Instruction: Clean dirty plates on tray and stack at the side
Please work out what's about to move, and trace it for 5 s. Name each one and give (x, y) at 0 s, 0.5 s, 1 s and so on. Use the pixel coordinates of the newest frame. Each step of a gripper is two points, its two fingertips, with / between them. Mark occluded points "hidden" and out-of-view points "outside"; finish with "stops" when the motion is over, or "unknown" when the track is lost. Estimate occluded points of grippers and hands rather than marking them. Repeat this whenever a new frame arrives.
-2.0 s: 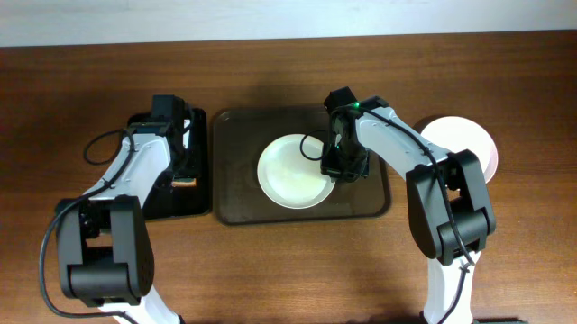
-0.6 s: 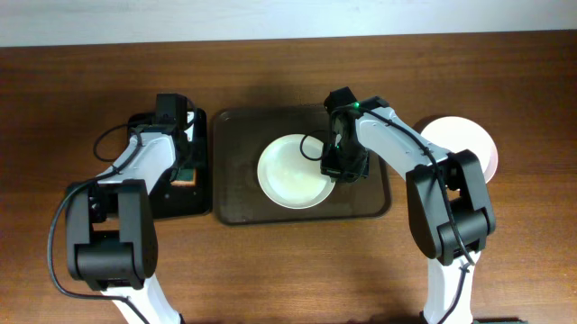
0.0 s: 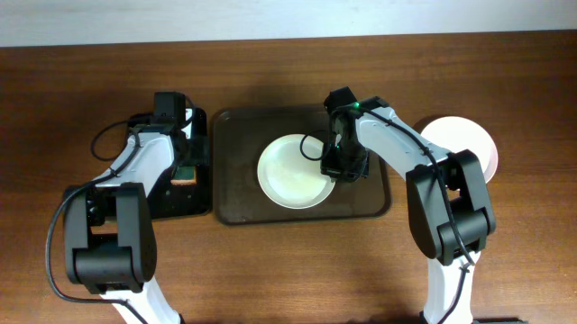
white plate: (296, 171) (296, 171) (296, 171) (297, 171) (301, 170) (323, 151) (341, 121) (346, 107) (389, 111) (467, 123) (458, 144)
robot's left gripper: (166, 154)/(198, 153) (176, 147)/(190, 146) (166, 151)/(192, 150) (177, 165)/(185, 165) (165, 163)/(195, 161) (157, 157)/(196, 155) stops
robot's right gripper: (334, 182)/(335, 182) (334, 182)/(335, 182) (334, 182)/(335, 182) (334, 182)/(335, 182) (337, 181)/(337, 181) (360, 151)/(360, 151) (376, 112)/(376, 112) (365, 94)/(365, 94) (425, 111)/(425, 111) (515, 157)/(516, 157) (475, 157)/(498, 177)

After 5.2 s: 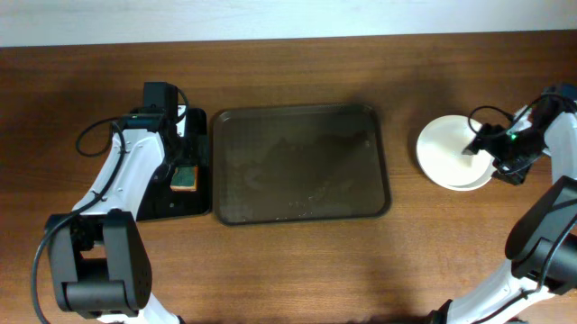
robot's left gripper: (155, 157)/(198, 155) (155, 153)/(199, 151) (143, 154)/(192, 149) (134, 192)/(188, 190) (132, 194)/(187, 191) (133, 194)/(187, 191) (133, 194)/(187, 191) (133, 194)/(187, 191) (133, 194)/(187, 191) (133, 194)/(187, 191) (132, 199)/(186, 196)
robot's right gripper: (462, 152)/(490, 173) (389, 151)/(426, 157) (397, 132)/(443, 132) (426, 175)/(481, 173) (429, 181)/(484, 179) (426, 175)/(482, 170) (406, 193)/(458, 184) (397, 197)/(446, 188) (396, 202)/(444, 192) stops

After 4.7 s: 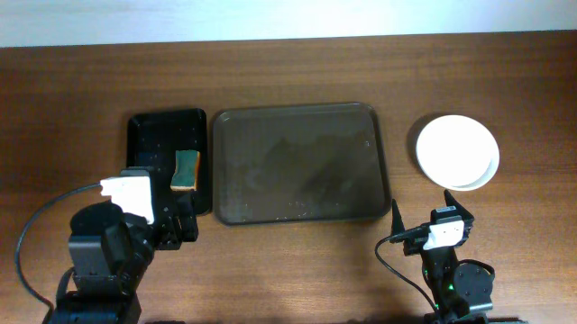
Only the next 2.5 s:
robot's left gripper: (133, 194)/(187, 192) (132, 205)/(186, 202) (135, 198)/(188, 197) (144, 205)/(194, 205) stops

